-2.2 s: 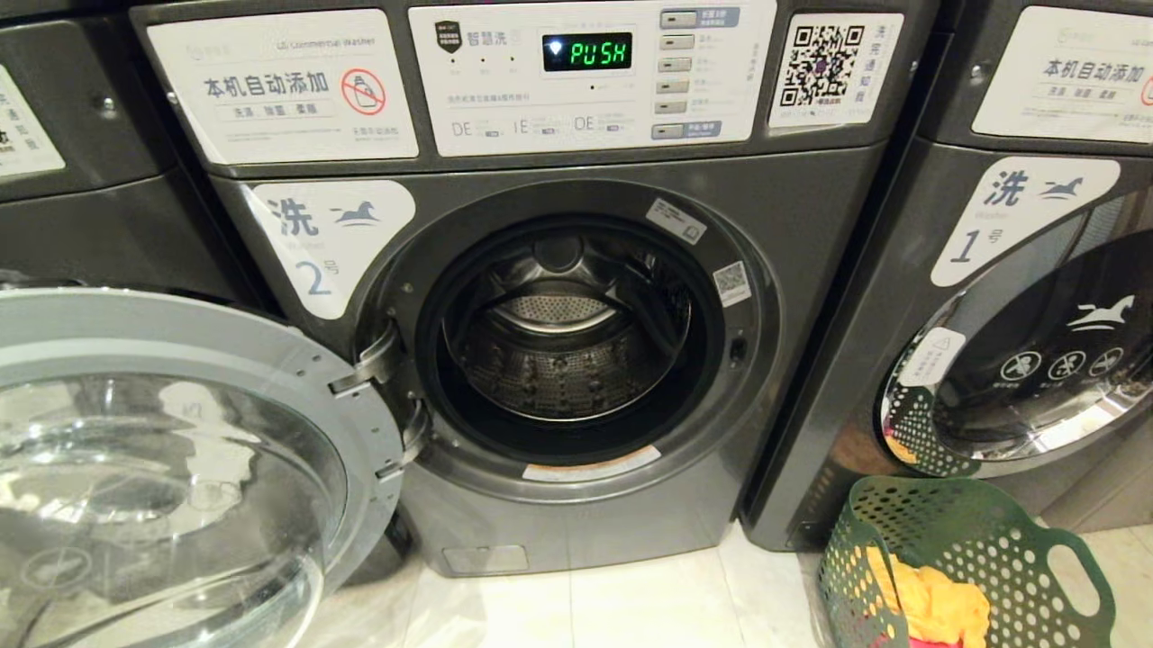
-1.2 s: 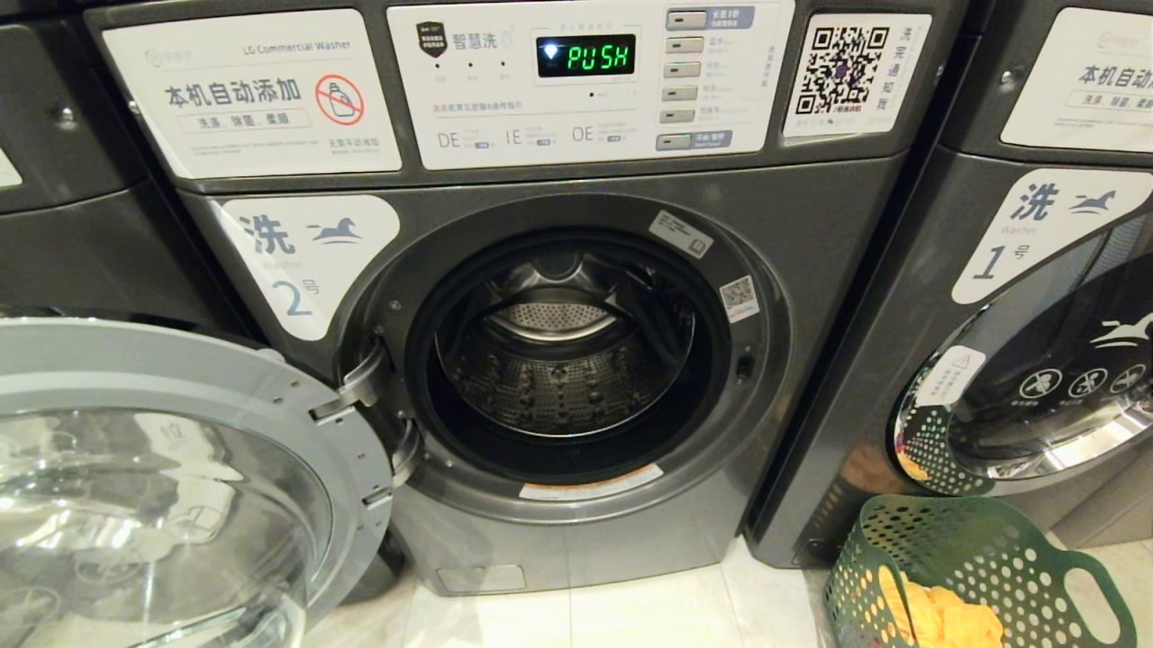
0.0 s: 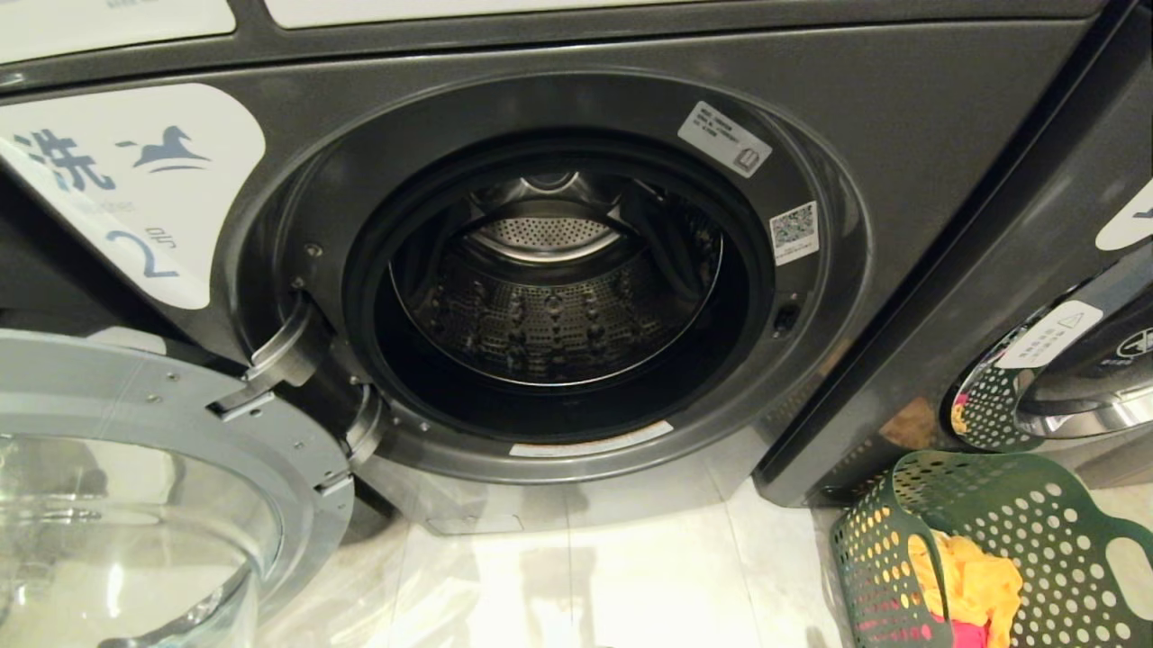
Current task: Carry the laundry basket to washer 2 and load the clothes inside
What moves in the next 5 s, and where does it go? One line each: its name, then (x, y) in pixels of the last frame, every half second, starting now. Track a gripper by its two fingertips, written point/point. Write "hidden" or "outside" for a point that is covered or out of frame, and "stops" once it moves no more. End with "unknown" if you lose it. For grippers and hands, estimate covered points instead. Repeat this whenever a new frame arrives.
right gripper: outside outside outside outside (1063, 621)/(1092, 634) (1038, 585)/(1071, 606) (1020, 567)/(1057, 586) (984, 560)/(1028, 581) (961, 560)/(1010, 581) (948, 567)/(1001, 580) (940, 581)/(997, 577)

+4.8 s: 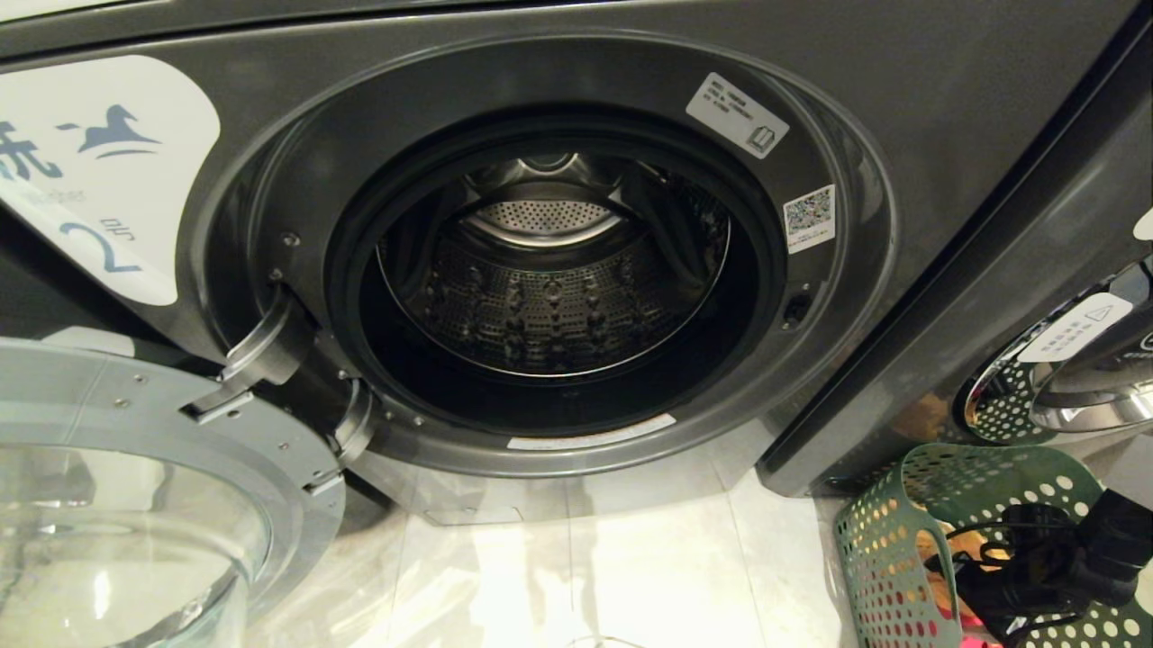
yellow T-shirt: (967, 576) (967, 576) (967, 576) (967, 576) (967, 576) (971, 568) (977, 547) (1008, 512) (1041, 475) (1035, 372) (986, 334)
white T-shirt with navy print: hidden hidden hidden hidden hidden hidden (982, 580) (1006, 575) (1034, 569) (1053, 474) (1020, 467)
pink garment: (966, 628) (966, 628) (966, 628) (966, 628) (966, 628) (971, 623) (985, 612) (1031, 599) (1081, 585) (1079, 517) (1047, 526)
right gripper: (940, 574)/(998, 578) (939, 591)/(997, 575) (940, 601)/(993, 580) (948, 601)/(981, 587) (958, 594)/(971, 589) (962, 577)/(974, 572) (978, 552)/(989, 545) outside outside outside outside

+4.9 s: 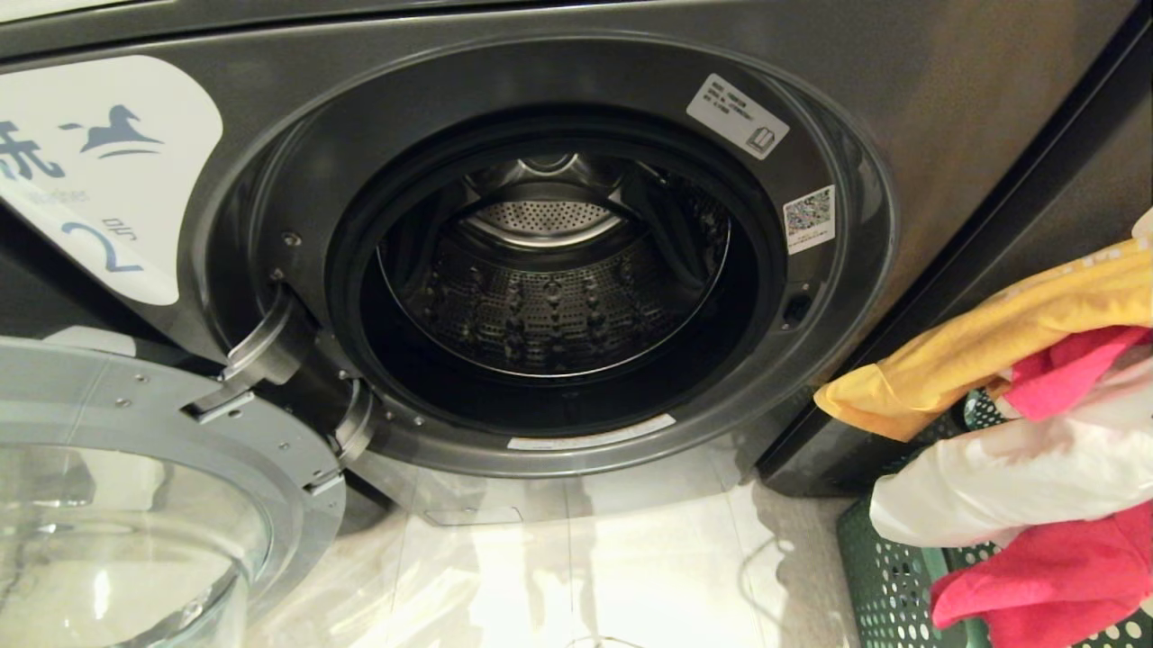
yellow T-shirt: (991, 337) (954, 350) (912, 399) (841, 429) (678, 381) (601, 322) (569, 337) (532, 357) (505, 368) (506, 351) (502, 333)
white T-shirt with navy print: (1023, 468) (989, 484) (945, 530) (872, 555) (704, 491) (612, 424) (592, 417) (563, 412) (542, 405) (539, 393) (533, 380)
pink garment: (1054, 531) (1003, 524) (951, 548) (881, 550) (749, 473) (673, 422) (655, 431) (628, 441) (610, 445) (610, 432) (601, 414)
right gripper: outside outside outside outside (803, 356)/(810, 339) (672, 303)/(680, 289) (619, 304)/(629, 291) (564, 308)/(575, 298) (526, 303)/(537, 294) (531, 273)/(542, 265) (527, 252)/(538, 243)

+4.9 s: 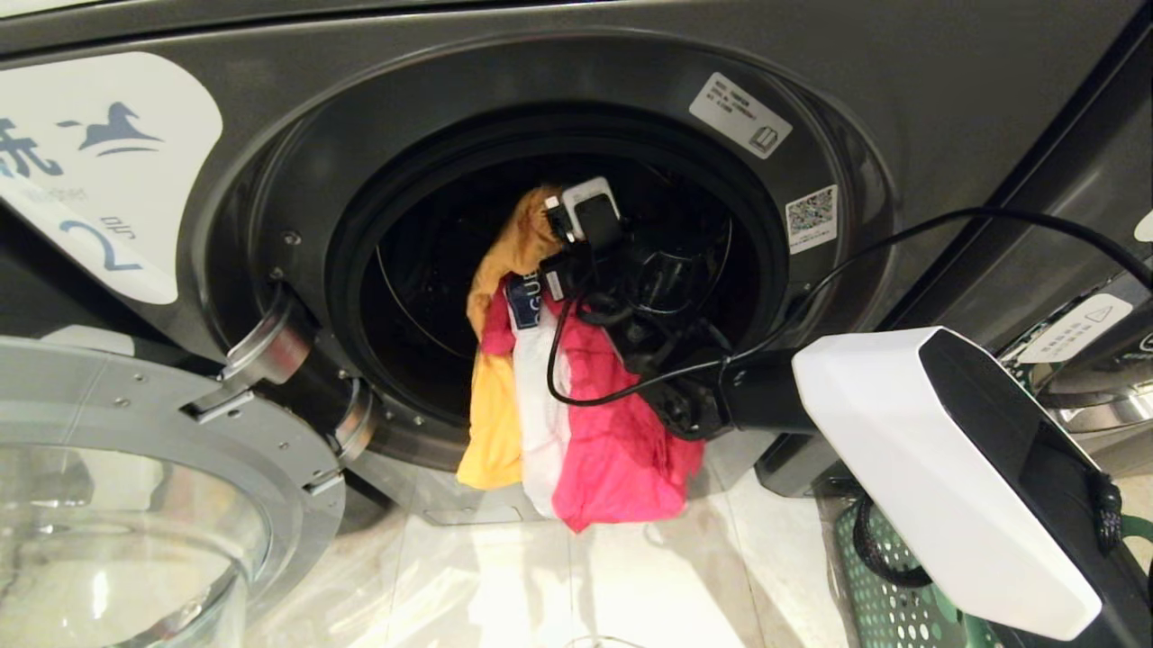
yellow T-shirt: (504, 338) (497, 317) (505, 333) (515, 357) (522, 354) (512, 361) stops
white T-shirt with navy print: (537, 385) (522, 367) (530, 377) (537, 397) (540, 397) (542, 383) stops
pink garment: (603, 419) (593, 400) (594, 410) (605, 425) (607, 422) (610, 410) (609, 401) stops
right gripper: (530, 256)/(541, 247) (519, 244)/(530, 235) (531, 275)/(542, 268) (554, 323)/(565, 316) (571, 311)/(591, 301) (546, 313)/(600, 285) (568, 361)/(616, 325) (533, 372)/(585, 333) (506, 391)/(571, 358) (500, 405)/(572, 382) (495, 414)/(572, 399)

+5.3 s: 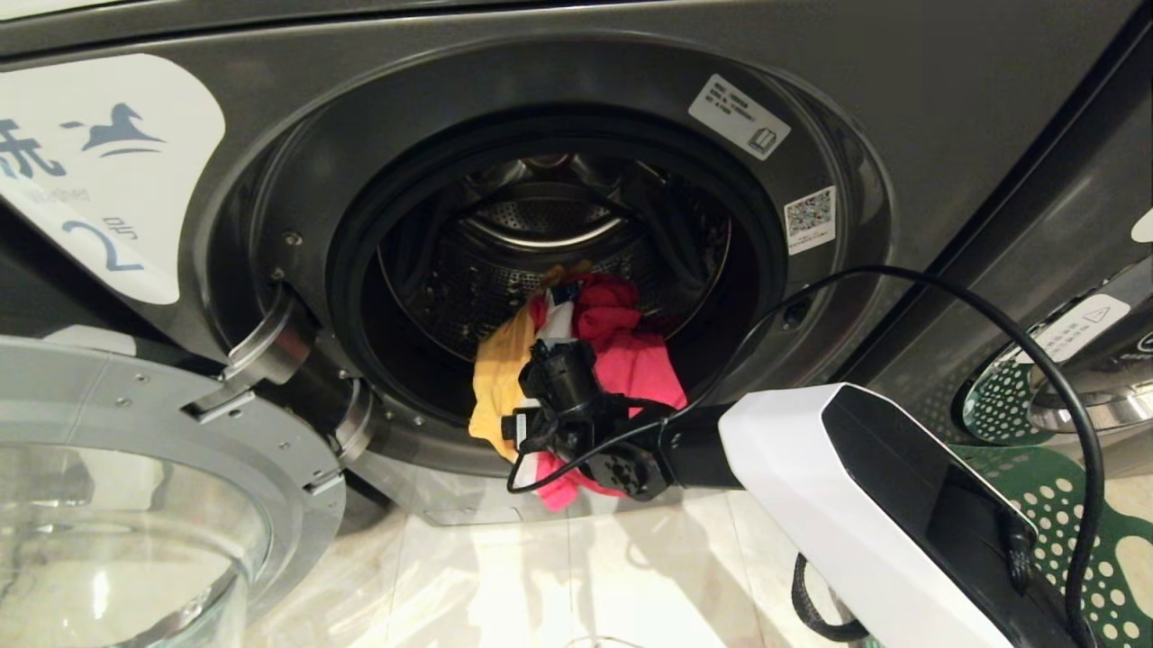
yellow T-shirt: (512, 362) (518, 354) (522, 338) (522, 312) (508, 282) (510, 294) (521, 315) stops
white T-shirt with navy print: (542, 382) (544, 382) (542, 369) (532, 336) (515, 290) (531, 307) (553, 335) (557, 331) stops
pink garment: (605, 394) (605, 393) (605, 396) (599, 394) (583, 377) (591, 379) (603, 387) stops
right gripper: (495, 414)/(571, 403) (522, 413)/(554, 406) (534, 374)/(549, 368) (532, 308)/(544, 301) (523, 257)/(536, 249) (540, 275)/(553, 266) (559, 305)/(575, 292) (556, 310)/(587, 283) (555, 318)/(598, 281) (559, 334)/(604, 294) (575, 376)/(620, 332)

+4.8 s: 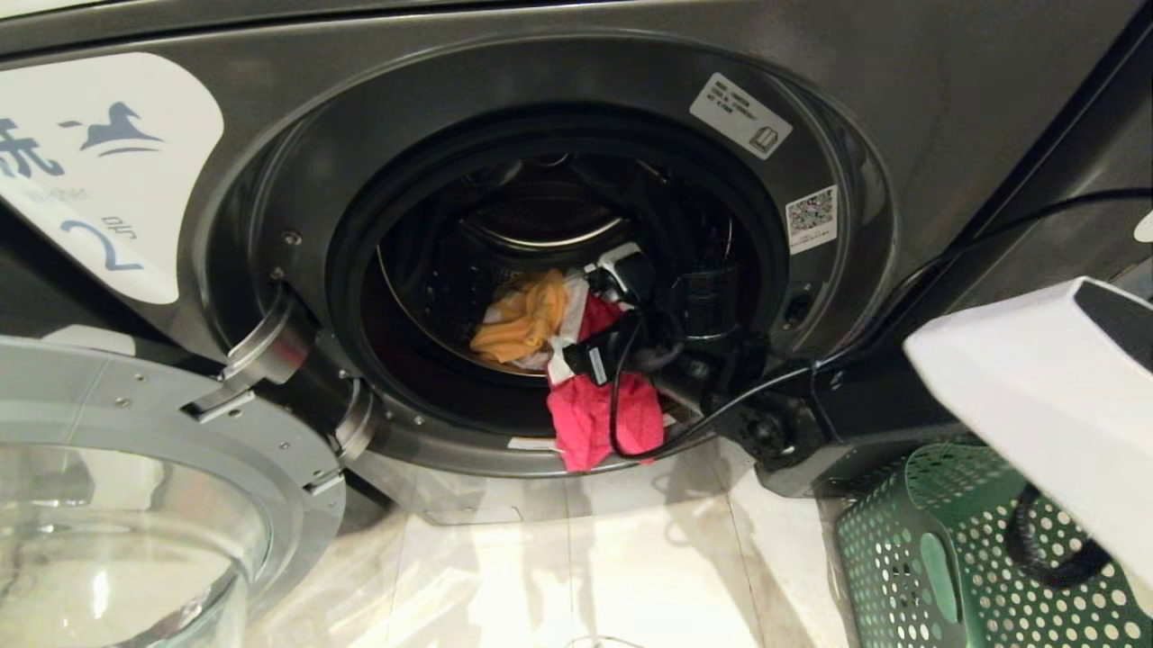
yellow T-shirt: (519, 319) (519, 319) (519, 319) (519, 319) (519, 319) (519, 319) (519, 319) (507, 325) stops
white T-shirt with navy print: (560, 326) (560, 326) (560, 326) (560, 326) (560, 326) (560, 326) (560, 326) (532, 304) (503, 304) (511, 311) (512, 311)
pink garment: (603, 380) (603, 380) (603, 380) (603, 380) (603, 380) (603, 379) (598, 373) (566, 312) (539, 297) (559, 304) (560, 306)
right gripper: (562, 344)/(607, 302) (594, 425)/(639, 377) (584, 431)/(631, 389) (578, 435)/(629, 399) (584, 431)/(617, 412) (592, 422)/(605, 415) (584, 380)/(596, 373) (555, 287)/(568, 280) (531, 284)/(544, 275) (553, 325)/(581, 291) (566, 319)/(602, 279)

